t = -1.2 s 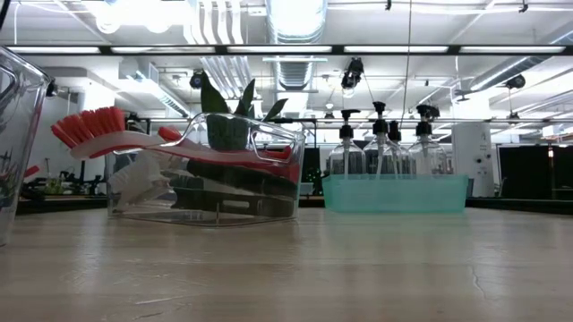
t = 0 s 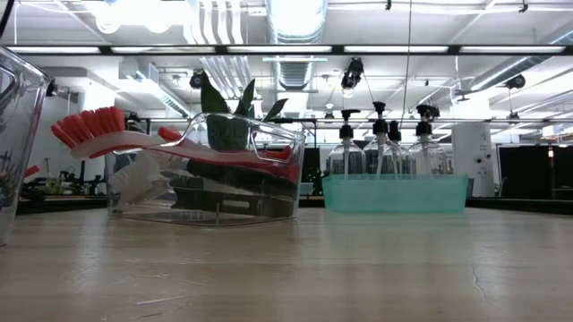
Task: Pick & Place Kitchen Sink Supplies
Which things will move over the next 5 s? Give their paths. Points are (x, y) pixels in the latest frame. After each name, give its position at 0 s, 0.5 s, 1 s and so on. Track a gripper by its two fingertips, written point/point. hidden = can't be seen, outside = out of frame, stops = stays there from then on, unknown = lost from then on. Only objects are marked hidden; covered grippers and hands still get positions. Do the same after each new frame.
robot's left gripper: outside outside outside outside (151, 3)/(151, 3) (111, 21)/(111, 21) (117, 48)/(117, 48) stops
robot's right gripper: outside outside outside outside outside (486, 4)/(486, 4) (496, 45)/(496, 45) (500, 79)/(500, 79) stops

